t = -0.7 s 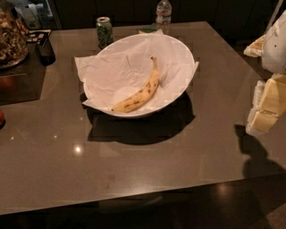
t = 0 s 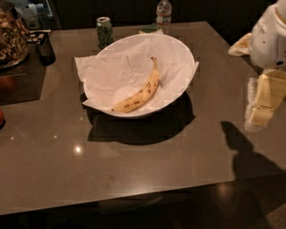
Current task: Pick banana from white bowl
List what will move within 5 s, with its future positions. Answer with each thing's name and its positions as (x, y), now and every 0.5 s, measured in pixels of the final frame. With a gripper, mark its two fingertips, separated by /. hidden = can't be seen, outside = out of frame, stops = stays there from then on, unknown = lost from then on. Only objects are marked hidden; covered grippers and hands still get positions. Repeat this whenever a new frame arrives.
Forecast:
robot gripper: (229, 53)/(252, 129) (194, 53)/(229, 119) (158, 52)/(205, 108) (157, 48)/(200, 106) (148, 40)/(190, 96) (139, 35)/(178, 85) (135, 37)/(164, 78) (131, 50)/(154, 83) (128, 61)/(149, 89) (127, 69)/(148, 96) (127, 73)/(150, 101)

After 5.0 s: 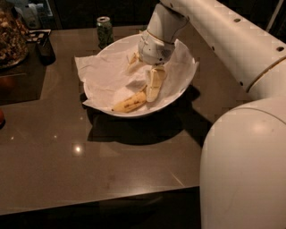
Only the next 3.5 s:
spotted yellow banana: (143, 93) (143, 93) (143, 93) (141, 92) (140, 92) (142, 88) (141, 77) (139, 67)
robot gripper: (127, 73)/(150, 101) (128, 75)/(151, 102) (129, 77)/(151, 104) (135, 84)/(148, 99) (137, 87)/(147, 98) (141, 82)/(151, 93) (142, 68)/(153, 81) (142, 55)/(153, 71)

